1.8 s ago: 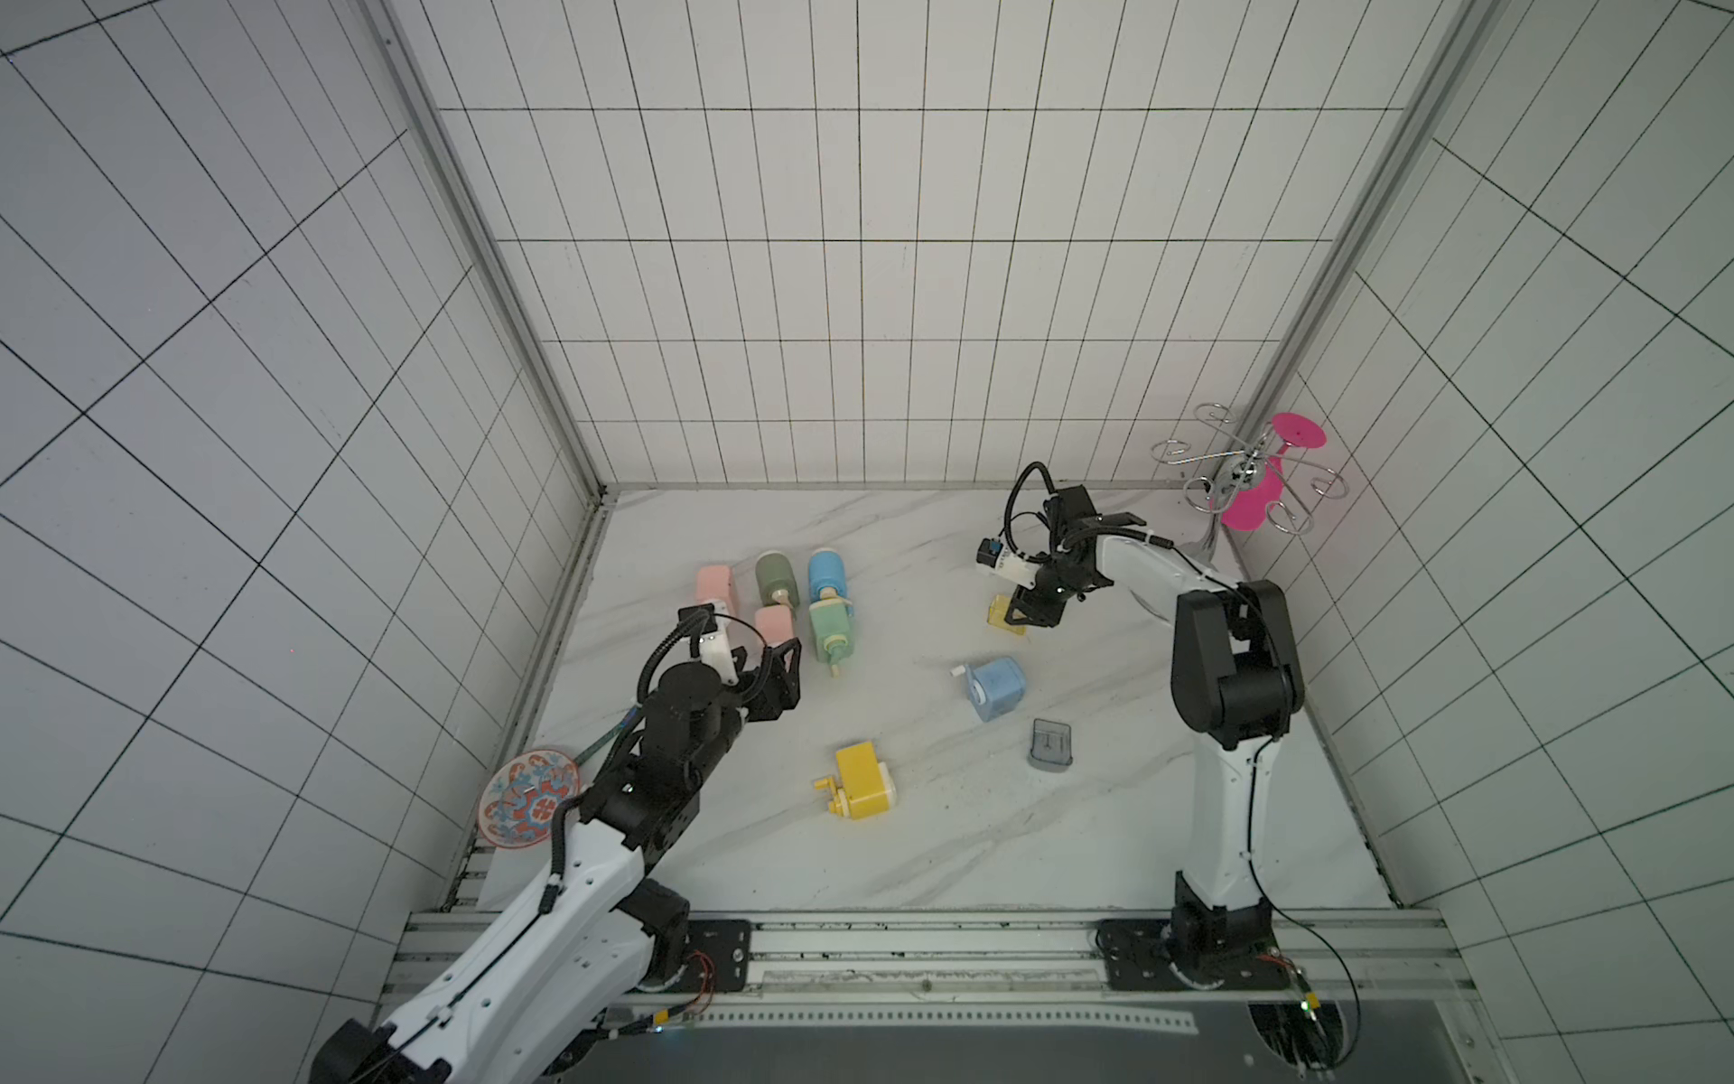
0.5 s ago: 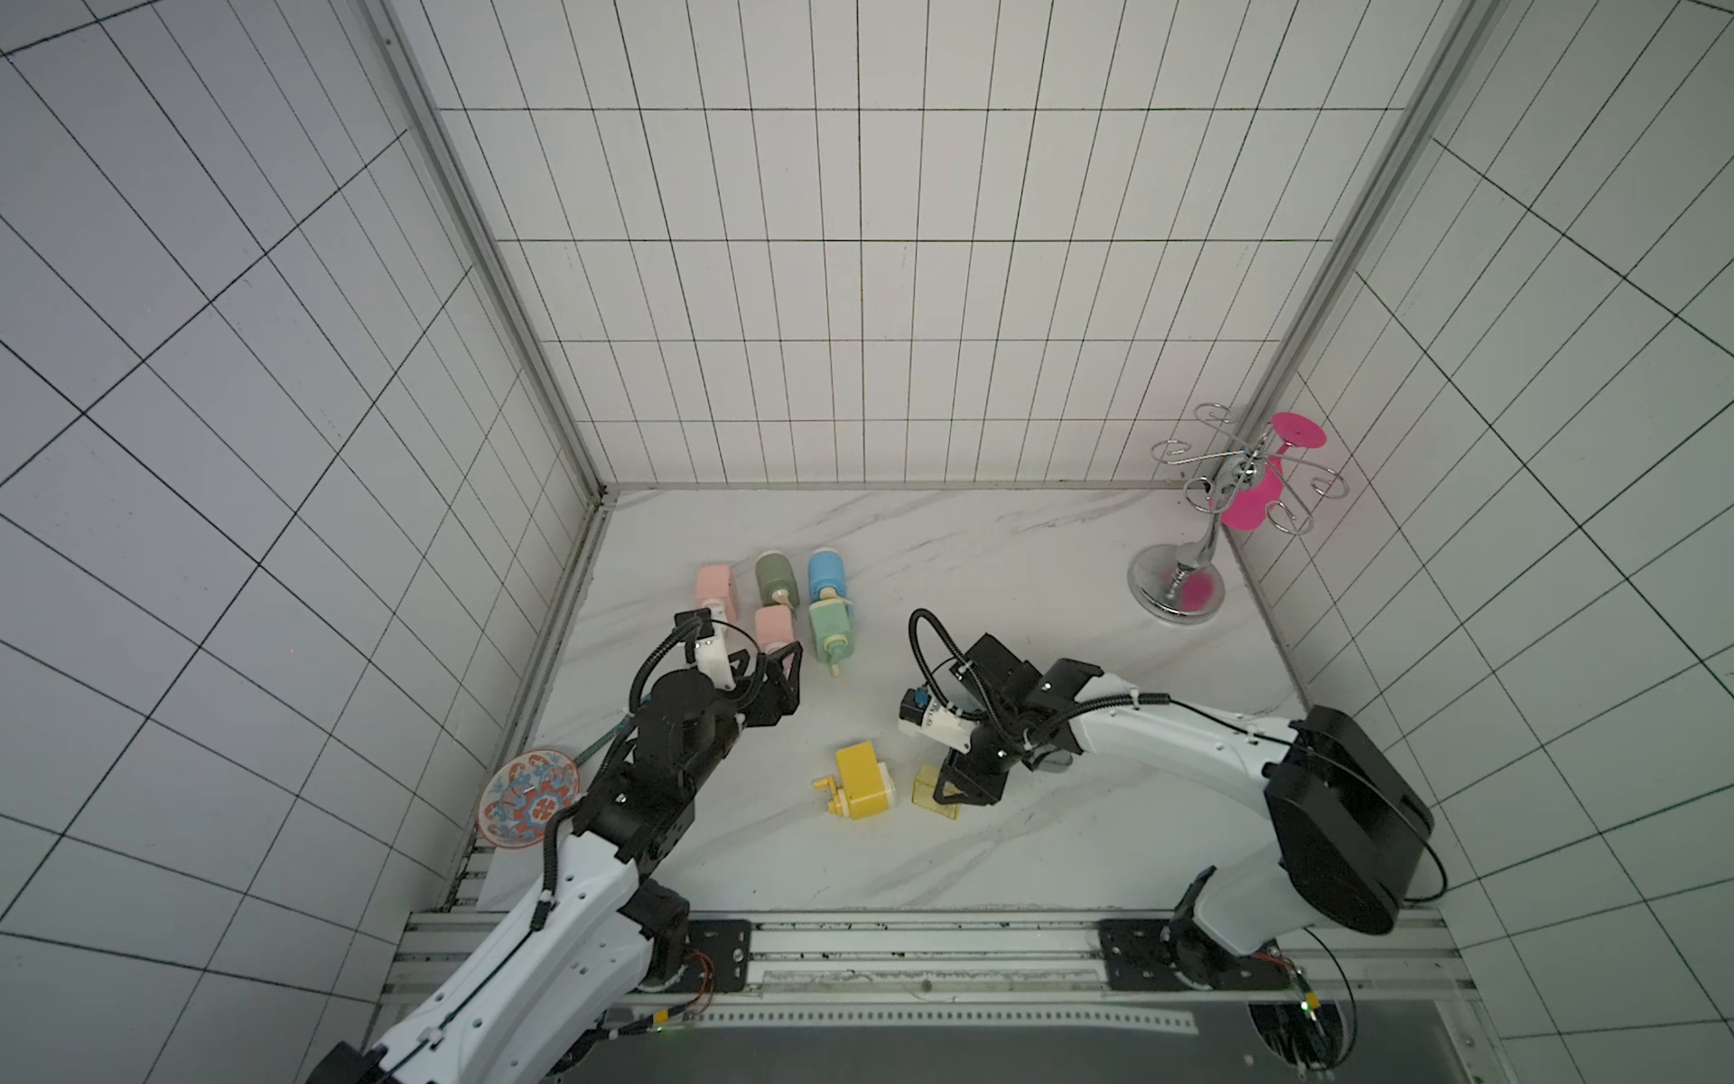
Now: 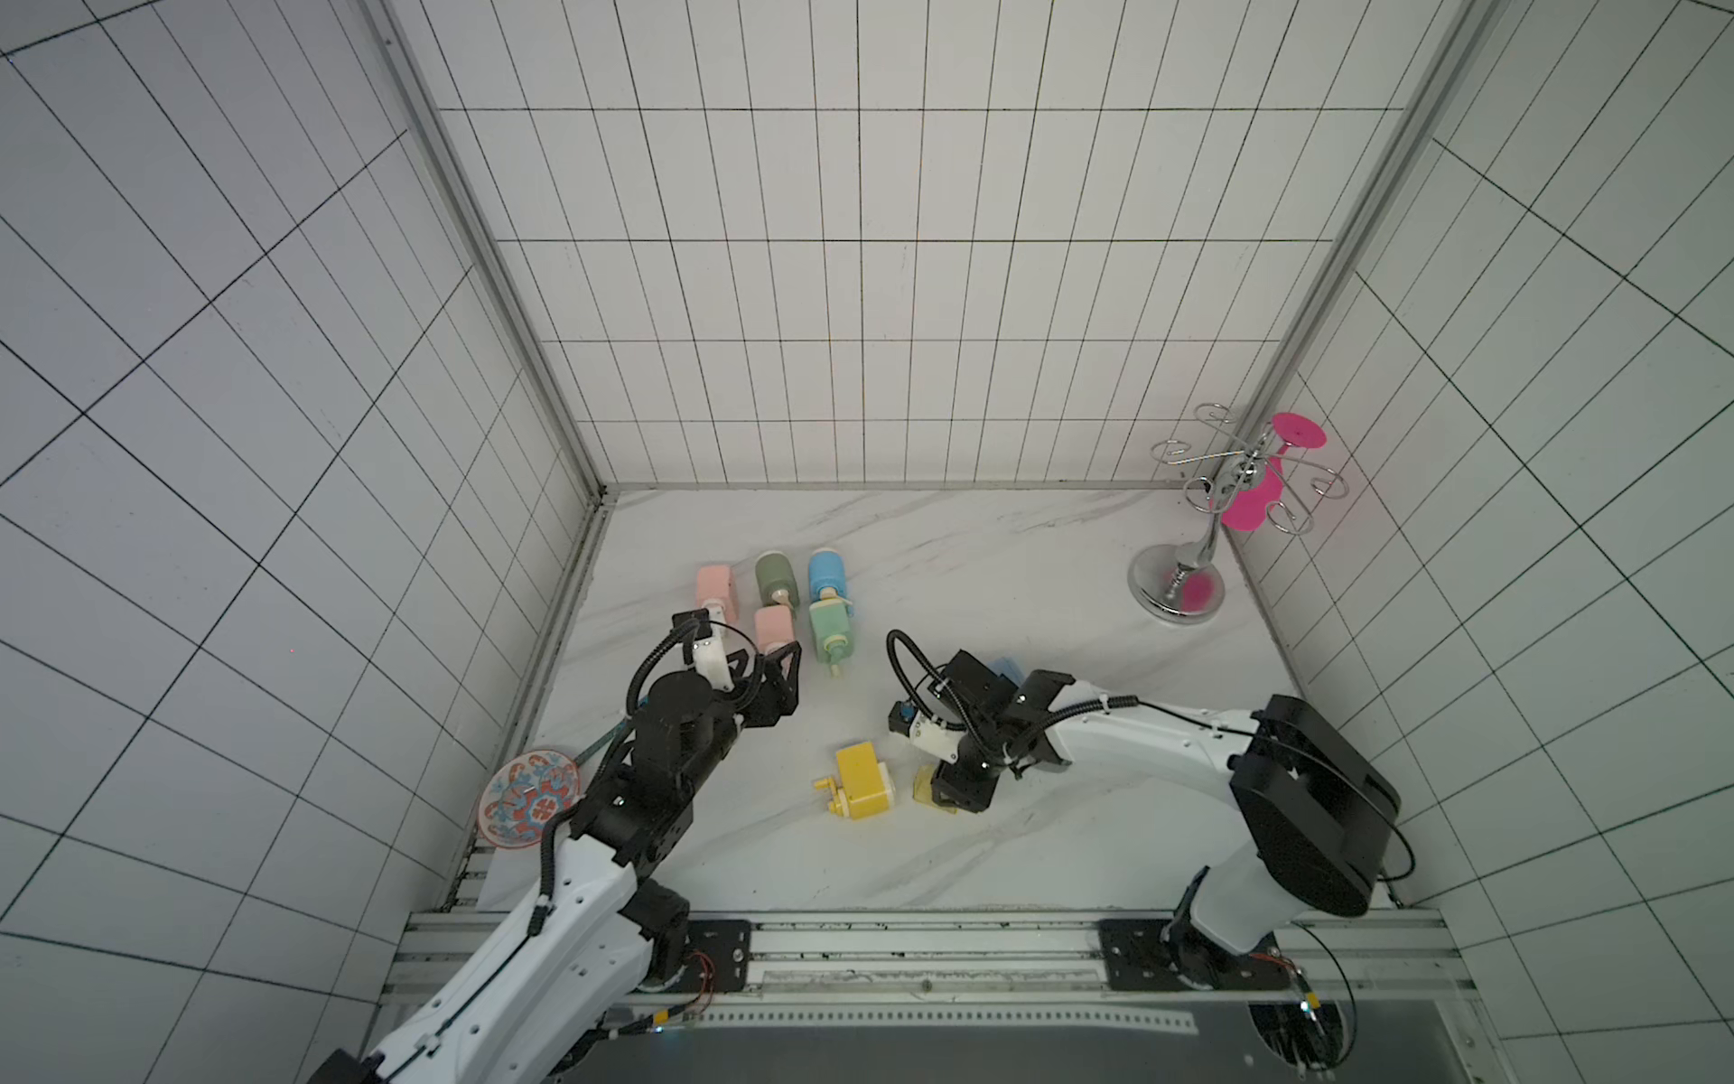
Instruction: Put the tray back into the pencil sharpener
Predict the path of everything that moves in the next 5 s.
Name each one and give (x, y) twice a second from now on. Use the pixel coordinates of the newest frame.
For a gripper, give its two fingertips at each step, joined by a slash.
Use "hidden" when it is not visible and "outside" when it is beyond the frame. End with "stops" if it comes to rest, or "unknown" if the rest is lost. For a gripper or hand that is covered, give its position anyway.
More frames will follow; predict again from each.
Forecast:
left gripper: (799, 645)/(769, 650) (799, 645)/(769, 650) (794, 645)/(765, 650) (791, 645)/(761, 650) (791, 645)/(761, 650) (791, 646)/(761, 651) (793, 651)/(763, 656) (794, 661)/(762, 665) (794, 673)/(760, 674) stops
right gripper: (935, 799)/(946, 775) (921, 810)/(935, 783) (885, 820)/(899, 778) (870, 815)/(886, 772) (896, 809)/(910, 773) (929, 800)/(940, 774) (928, 784)/(943, 767) (914, 802)/(928, 774) (898, 825)/(904, 777) (887, 826)/(891, 772) (877, 822)/(883, 767)

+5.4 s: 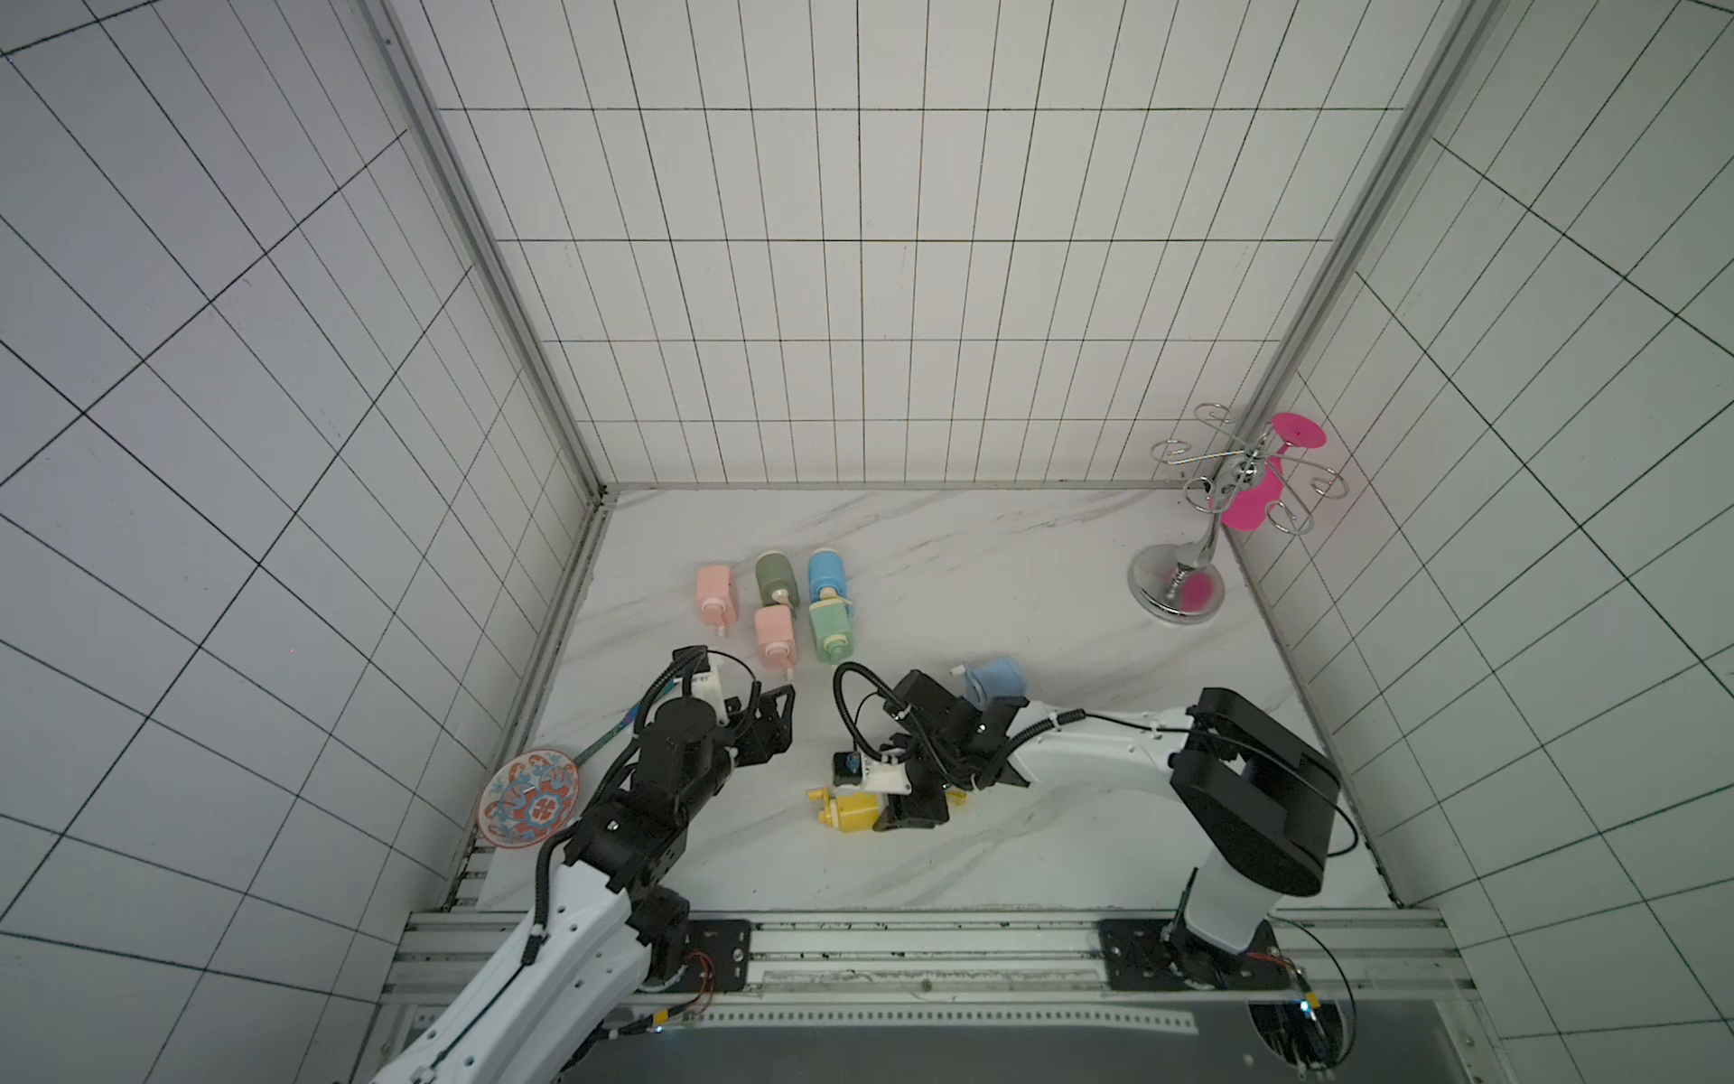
yellow pencil sharpener: (856, 794) (861, 764) (881, 758) (881, 764) (881, 769) (879, 774) (878, 779) hidden (889, 775) stops
left gripper: (794, 686)/(759, 683) (814, 663)/(756, 622) (829, 755)/(797, 669) (849, 778)/(840, 707) (870, 802)/(883, 746) (880, 807)/(893, 756) (888, 809)/(898, 762) (895, 807)/(901, 757) stops
right gripper: (875, 827)/(883, 770) (880, 801)/(899, 744) (894, 795)/(916, 738) (893, 797)/(916, 739) (892, 799)/(916, 740) (926, 783)/(945, 742) (969, 763)/(982, 744) (969, 763)/(980, 752) (956, 767)/(967, 756) stops

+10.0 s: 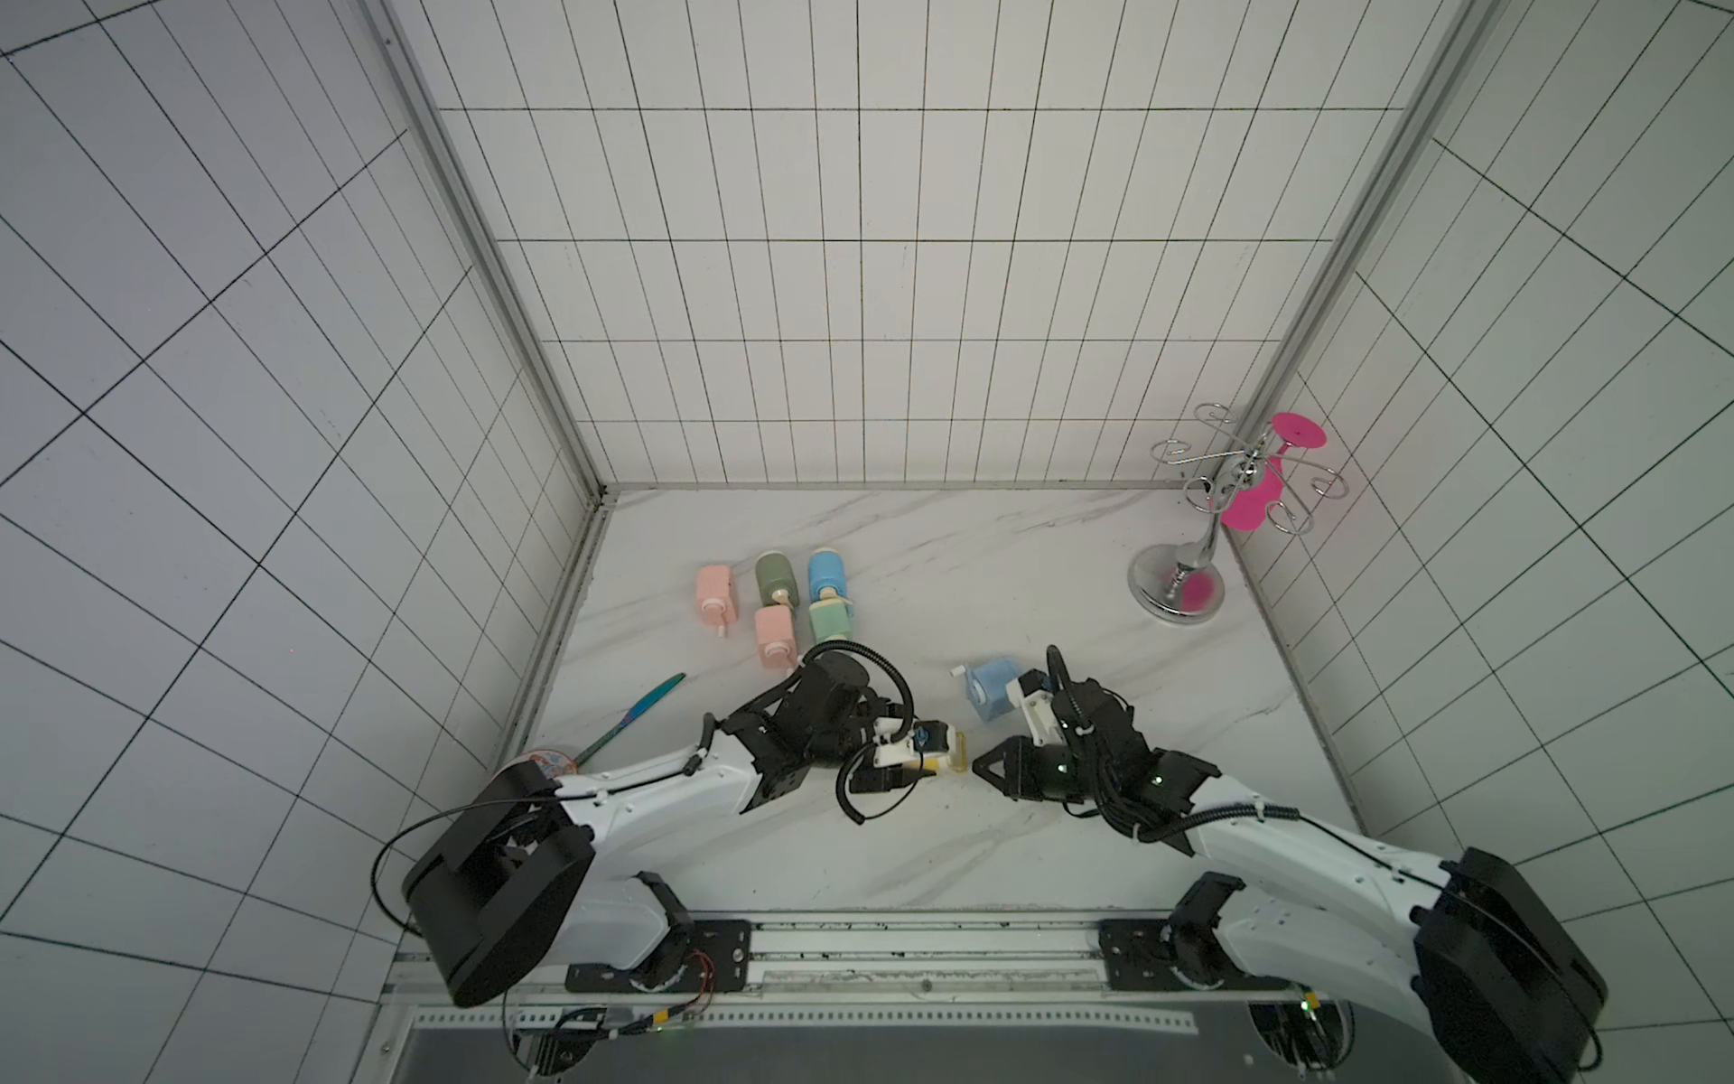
yellow pencil sharpener: (913, 751) (915, 743) (915, 703) (920, 633) (914, 630) (900, 629) stops
left gripper: (916, 778)/(921, 724) (917, 770)/(917, 714) (926, 726)/(910, 682) (943, 645)/(908, 625) (938, 636)/(896, 627) (928, 631)/(881, 629) (928, 630)/(880, 628) (925, 626)/(878, 626) (922, 622)/(876, 624) (924, 602)/(870, 610) (924, 602)/(868, 614)
right gripper: (970, 767)/(981, 756) (960, 752)/(971, 741) (988, 734)/(998, 723) (1027, 734)/(1033, 721) (1039, 737)/(1045, 723) (1040, 737)/(1046, 724) (1040, 737)/(1046, 724) (1040, 737)/(1046, 724) (1040, 737)/(1046, 724) (1027, 721)/(1035, 707) (935, 692)/(964, 677)

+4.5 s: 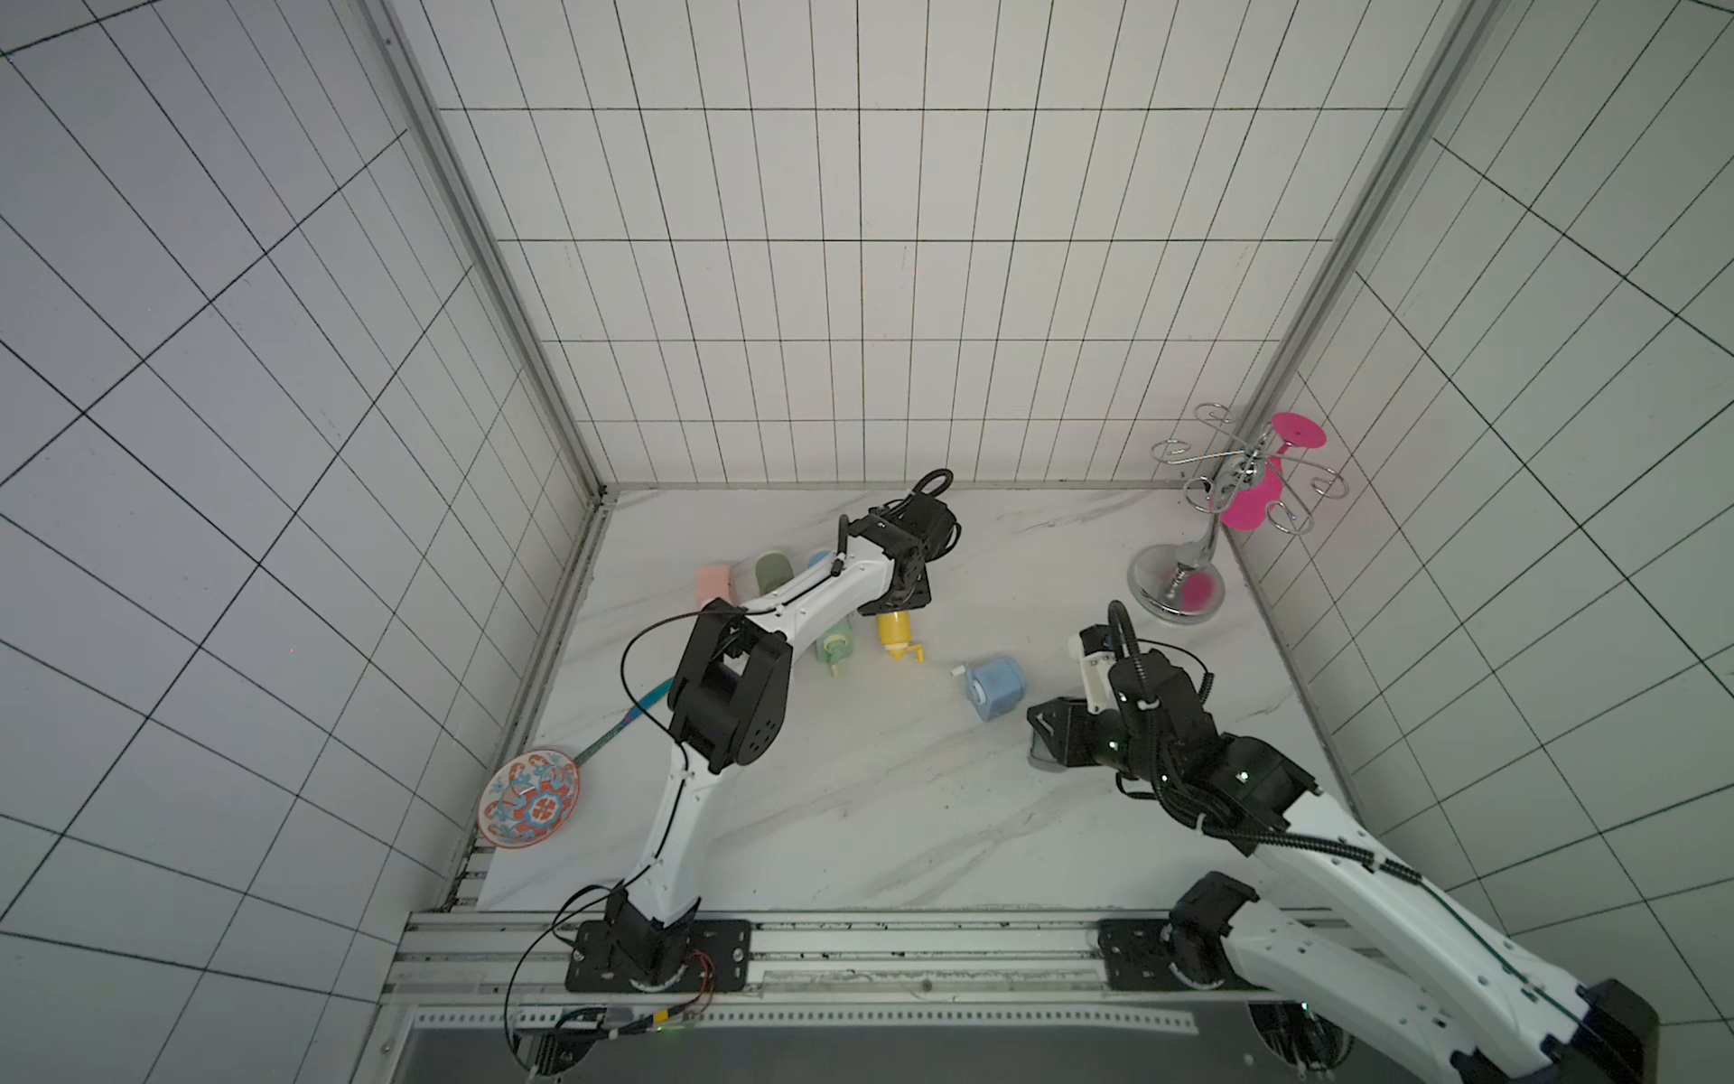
left gripper: (924, 602)/(870, 610) (924, 602)/(868, 614) (924, 602)/(866, 616) (923, 599)/(862, 618) (921, 590)/(855, 620) (917, 564)/(840, 610) (872, 552)/(816, 596) (827, 548)/(786, 583) (816, 547)/(775, 577) (802, 534)/(767, 561) (959, 667)/(908, 640)
right gripper: (1027, 721)/(1035, 707) (935, 692)/(964, 677) (892, 668)/(929, 652) (881, 652)/(918, 636) (881, 648)/(916, 634) (883, 648)/(916, 634) (872, 633)/(905, 621) (861, 622)/(896, 614) (853, 626)/(891, 615) (878, 596)/(913, 583) (1032, 653)/(1057, 645)

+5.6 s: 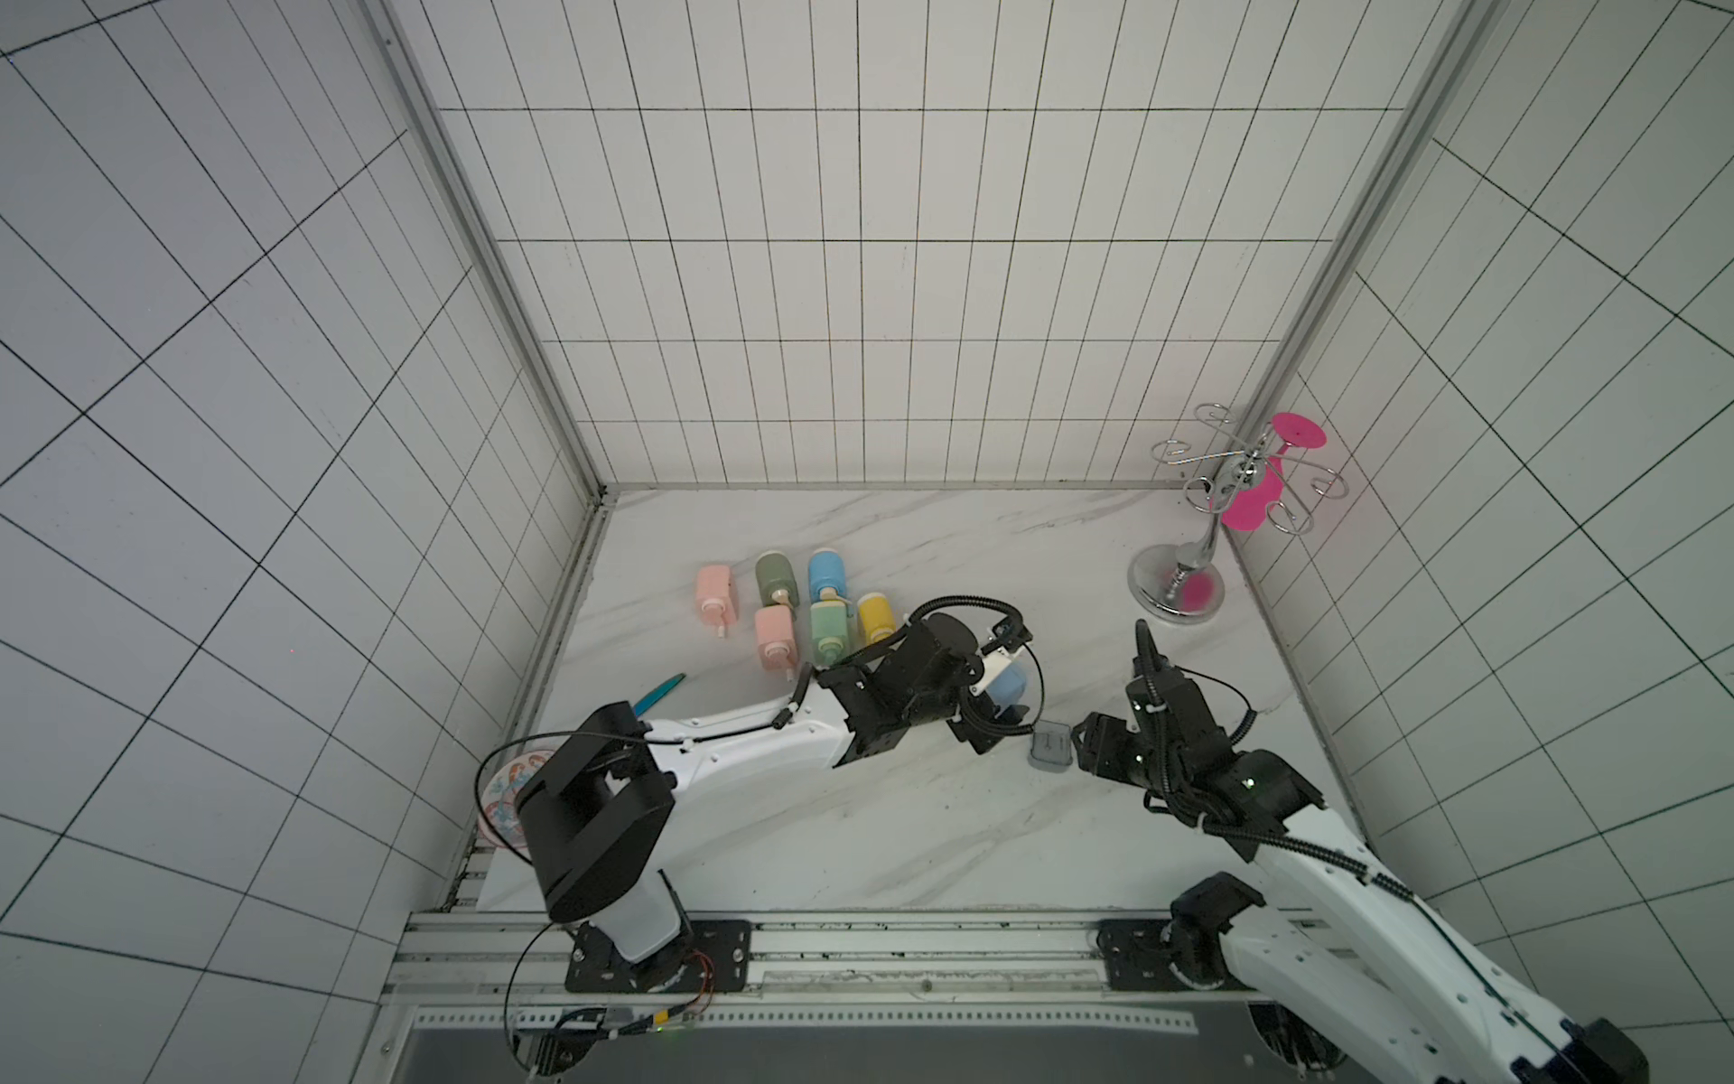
translucent gray tray: (1049, 743) (1049, 742) (1049, 740) (1034, 721) (994, 773) (983, 796) stops
left gripper: (1027, 726)/(1008, 672) (1036, 715)/(1004, 667) (1000, 710)/(973, 669) (910, 636)/(880, 642) (866, 632)/(831, 640) (869, 636)/(833, 640) (903, 646)/(866, 642) (1001, 715)/(978, 668) (1026, 726)/(1007, 672) (1008, 722)/(990, 669) (1000, 718)/(986, 667)
right gripper: (1073, 737)/(1089, 718) (1065, 743)/(1078, 718) (1054, 743)/(1062, 715) (1041, 730)/(1051, 707) (999, 783)/(1015, 763) (986, 791)/(1001, 770) (986, 735)/(1007, 718) (1103, 664)/(1136, 662) (1124, 686)/(1162, 686) stops

